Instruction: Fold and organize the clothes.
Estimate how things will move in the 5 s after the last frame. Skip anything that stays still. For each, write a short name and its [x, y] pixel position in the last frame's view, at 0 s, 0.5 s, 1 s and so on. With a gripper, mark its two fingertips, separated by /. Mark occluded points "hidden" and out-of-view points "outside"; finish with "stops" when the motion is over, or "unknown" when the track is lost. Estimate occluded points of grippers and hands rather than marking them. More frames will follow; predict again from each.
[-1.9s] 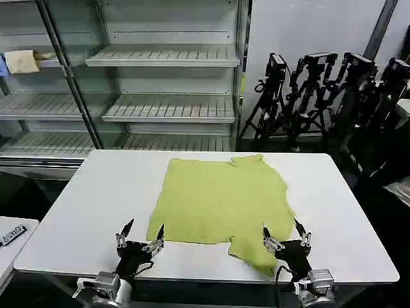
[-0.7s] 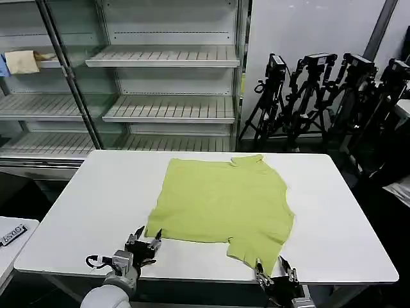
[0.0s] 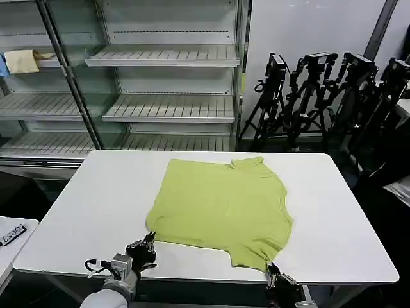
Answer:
lime green T-shirt: [224, 207] [220, 211] [218, 207] [217, 204] [217, 202] [217, 202] [217, 203] [217, 203] [217, 203] [217, 208] [217, 217]
robot's left gripper: [153, 232]/[154, 232] [145, 227]/[145, 227] [139, 224]/[139, 224] [147, 220]/[147, 221] [153, 212]/[154, 212] [145, 207]/[166, 213] [139, 214]/[161, 218] [144, 217]/[154, 219] [150, 218]/[151, 218] [149, 221]/[150, 221] [147, 232]/[148, 232]
robot's right gripper: [269, 260]/[269, 260] [277, 248]/[277, 248] [282, 230]/[282, 230] [279, 216]/[279, 216] [275, 210]/[275, 210] [260, 217]/[283, 211] [272, 224]/[295, 220] [276, 233]/[295, 230] [281, 235]/[281, 235] [283, 237]/[283, 237] [292, 241]/[292, 241]

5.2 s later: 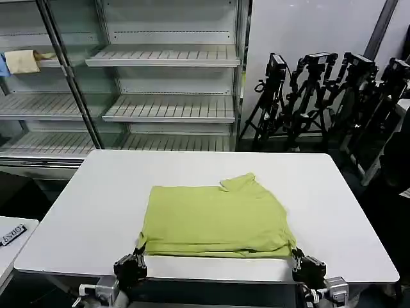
robot's left gripper: [143, 241]/[144, 241] [126, 244]/[152, 246] [116, 232]/[142, 234] [124, 209]/[148, 211] [139, 190]/[160, 192] [144, 185]/[164, 187] [156, 189]/[156, 189] [156, 191]/[157, 191] [153, 186]/[154, 186] [152, 185]/[152, 185] [151, 193]/[152, 193]
robot's right gripper: [291, 247]/[291, 247] [281, 249]/[306, 243] [287, 231]/[312, 225] [271, 200]/[294, 196] [252, 181]/[272, 177] [241, 175]/[260, 172] [247, 178]/[247, 178] [247, 181]/[247, 181] [247, 175]/[247, 175] [253, 172]/[253, 172] [263, 183]/[263, 183]

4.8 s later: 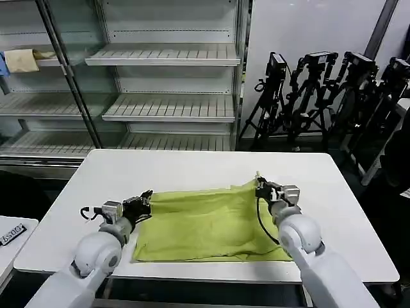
lime green T-shirt: [213, 225] [213, 231] [213, 236] [213, 236] [213, 236] [213, 236] [212, 236] [206, 236] [168, 230] [151, 226] [165, 226]
robot's left gripper: [150, 188]/[151, 188] [153, 204]/[153, 204] [149, 215]/[160, 217] [143, 213]/[165, 218] [136, 218]/[159, 218] [150, 228]/[152, 228] [152, 232]/[153, 232] [143, 227]/[143, 227] [100, 211]/[100, 211] [88, 200]/[88, 200] [127, 191]/[127, 190]
robot's right gripper: [259, 176]/[259, 176] [267, 197]/[267, 197] [267, 211]/[267, 211] [256, 215]/[277, 213] [262, 219]/[285, 217] [265, 222]/[288, 220] [266, 221]/[290, 219] [267, 219]/[290, 218] [266, 218]/[290, 216] [269, 221]/[292, 220] [270, 226]/[294, 224]

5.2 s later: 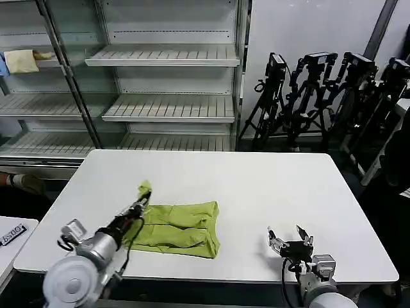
lime green T-shirt: [170, 226] [179, 226] [184, 228] [185, 228] [184, 229] [184, 229] [185, 229] [187, 230] [191, 230] [189, 229] [129, 215]
robot's left gripper: [142, 192]/[142, 191] [178, 197]/[179, 197] [191, 207]/[208, 202] [193, 203]/[210, 199] [154, 200]/[173, 196] [147, 209]/[165, 205] [149, 217]/[166, 212] [161, 216]/[162, 215] [164, 218]/[165, 218] [164, 215]/[165, 215] [131, 208]/[132, 207]

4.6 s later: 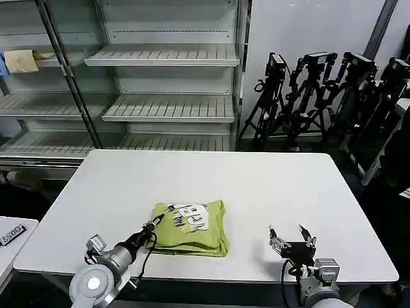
lime green T-shirt: [189, 228] [114, 212] [97, 209] [119, 216] [156, 213] [186, 207] [189, 209] [191, 210] stops
robot's left gripper: [163, 214]/[163, 214] [116, 204]/[117, 203] [64, 168]/[65, 168] [138, 205]/[139, 206] [181, 204]/[181, 204] [203, 185]/[224, 188] [196, 173]/[216, 172] [141, 182]/[164, 182] [124, 192]/[150, 194] [118, 197]/[145, 199] [115, 197]/[141, 199]
robot's right gripper: [272, 224]/[297, 223] [266, 220]/[290, 220] [261, 214]/[284, 213] [265, 219]/[289, 218] [267, 224]/[291, 223] [270, 223]/[294, 222] [267, 219]/[292, 217] [268, 212]/[293, 210] [271, 210]/[297, 208] [272, 209]/[298, 207] [273, 207]/[299, 205]

